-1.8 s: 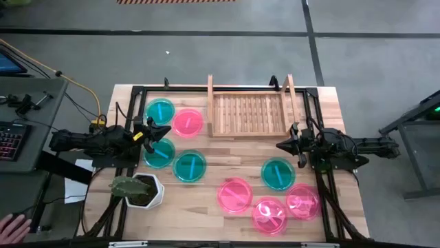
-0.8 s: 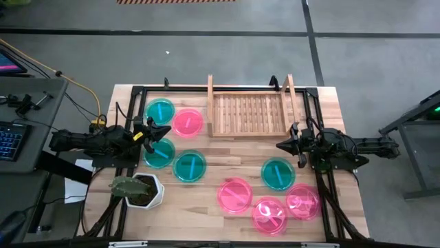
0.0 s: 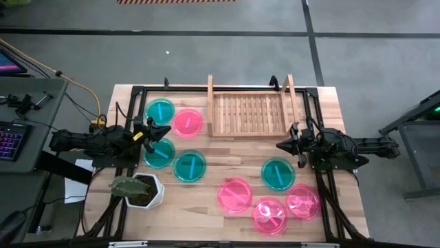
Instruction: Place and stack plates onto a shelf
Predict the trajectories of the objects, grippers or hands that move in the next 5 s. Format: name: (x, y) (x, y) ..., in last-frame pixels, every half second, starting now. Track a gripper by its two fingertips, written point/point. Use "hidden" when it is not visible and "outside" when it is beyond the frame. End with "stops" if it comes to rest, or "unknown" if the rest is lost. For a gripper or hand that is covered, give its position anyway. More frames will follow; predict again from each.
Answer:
teal plastic plate: (278, 174) (278, 174) (278, 174) (278, 174) (278, 174) (278, 174) (278, 174) (277, 174) (269, 172) (261, 169) (253, 153)
robot's right gripper: (276, 146)/(276, 146) (276, 146)/(276, 146) (276, 146)/(276, 146) (284, 117)/(284, 117) (279, 122)/(279, 122) (292, 165)/(297, 163) (289, 172)/(295, 171) (287, 173)/(293, 172) (290, 171)/(290, 171) (281, 171)/(281, 171) (265, 153)/(265, 153)

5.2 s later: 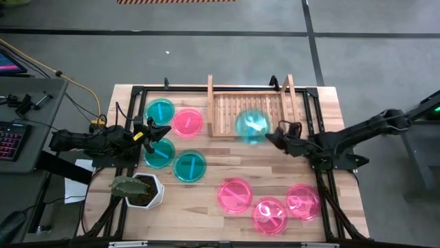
teal plastic plate: (252, 126) (251, 120) (262, 112) stops
robot's left gripper: (172, 128)/(172, 128) (172, 128)/(172, 128) (172, 128)/(172, 128) (172, 128)/(172, 128) (172, 128)/(172, 128) (172, 128)/(172, 128) (172, 128)/(172, 128) (169, 125)/(169, 125) (161, 108)/(161, 108) (156, 122)/(160, 125) (156, 125)/(161, 128)
robot's right gripper: (265, 134)/(265, 134) (260, 131)/(260, 131) (270, 121)/(270, 121) (272, 119)/(272, 119) (273, 117)/(275, 120) (255, 110)/(259, 113) (231, 124)/(234, 120) (246, 123)/(247, 118) (242, 109)/(243, 105) (246, 113)/(248, 108) (247, 115)/(249, 110)

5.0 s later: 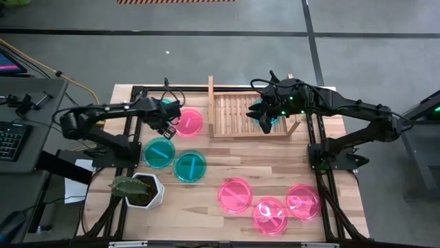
teal plastic plate: (159, 112) (159, 112) (159, 112) (158, 110) (163, 115) (167, 120) stops
pink plastic plate: (187, 123) (187, 123) (187, 123) (187, 123) (187, 123) (187, 123) (187, 123) (187, 123) (187, 123) (186, 126) (187, 136)
robot's left gripper: (156, 125)/(161, 128) (164, 122)/(167, 127) (162, 122)/(165, 127) (163, 119)/(163, 120) (159, 110)/(159, 110) (165, 80)/(165, 80) (167, 114)/(169, 116) (170, 128)/(175, 133) (172, 129)/(176, 135) (172, 130)/(175, 134) (174, 131)/(174, 131)

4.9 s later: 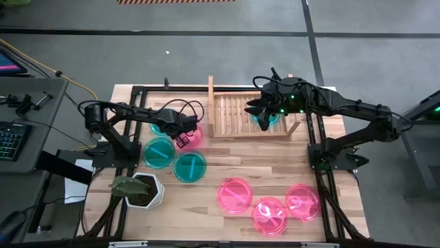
teal plastic plate: (165, 122) (163, 117) (178, 78) (214, 62) (259, 77) (267, 100) (268, 109) (266, 111) stops
robot's left gripper: (174, 132)/(174, 132) (172, 124)/(172, 124) (180, 93)/(180, 93) (211, 72)/(211, 72) (254, 94)/(254, 94) (263, 114)/(263, 114) (264, 122)/(264, 122) (266, 119)/(266, 122) (256, 107)/(257, 115) (238, 101)/(239, 109) (205, 102)/(204, 108)
robot's right gripper: (245, 110)/(247, 105) (245, 110)/(247, 105) (247, 109)/(249, 104) (258, 97)/(261, 92) (265, 83)/(268, 78) (270, 80)/(272, 75) (270, 80)/(272, 75) (270, 80)/(272, 76) (269, 81)/(272, 76) (269, 88)/(271, 83) (260, 114)/(261, 110)

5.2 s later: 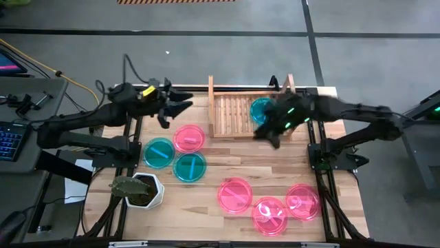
pink plastic plate: (234, 195) (234, 195) (234, 195) (234, 186) (234, 177) (235, 162) (235, 122) (232, 117) stops
robot's left gripper: (193, 96)/(193, 103) (187, 93)/(186, 100) (187, 92)/(187, 99) (187, 92)/(187, 99) (184, 89)/(183, 96) (178, 86)/(176, 93) stops
robot's right gripper: (253, 140)/(254, 136) (256, 182)/(258, 180) (247, 187)/(251, 185) (244, 187)/(247, 186) (244, 186)/(244, 186) (251, 148)/(251, 148) (252, 114)/(252, 114) (243, 114)/(243, 114) (243, 109)/(248, 110) (238, 106)/(240, 105) (239, 116)/(241, 112)

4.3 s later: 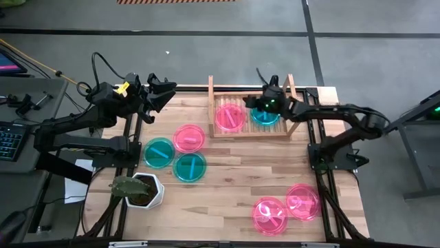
robot's left gripper: (177, 84)/(175, 91) (178, 85)/(177, 92) (190, 114)/(192, 120) (178, 148)/(177, 156) (180, 145)/(179, 152) (181, 147)/(179, 154) (181, 145)/(179, 151) (183, 146)/(182, 148) (182, 147)/(182, 150) (181, 146)/(179, 151) (181, 146)/(180, 146)
robot's right gripper: (243, 99)/(247, 100) (240, 114)/(241, 110) stops

